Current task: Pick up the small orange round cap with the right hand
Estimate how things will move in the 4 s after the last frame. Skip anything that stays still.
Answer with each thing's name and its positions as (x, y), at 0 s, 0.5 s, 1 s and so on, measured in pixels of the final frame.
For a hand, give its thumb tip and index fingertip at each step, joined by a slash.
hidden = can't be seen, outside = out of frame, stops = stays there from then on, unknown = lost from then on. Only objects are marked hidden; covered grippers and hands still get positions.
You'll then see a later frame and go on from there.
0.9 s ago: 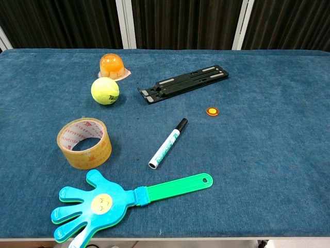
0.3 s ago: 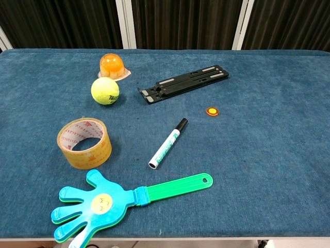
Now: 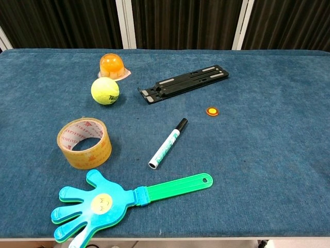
small orange round cap: (212, 111) (212, 111) (212, 111) (212, 111) (212, 111) (212, 111) (212, 111) (212, 111) (212, 91)
right robot hand: outside outside (298, 114)/(278, 66) (250, 116)/(232, 80) (227, 120)/(212, 92) (220, 118)/(212, 101) (216, 117)/(210, 104) (213, 117)/(210, 106) (211, 97)/(208, 86)

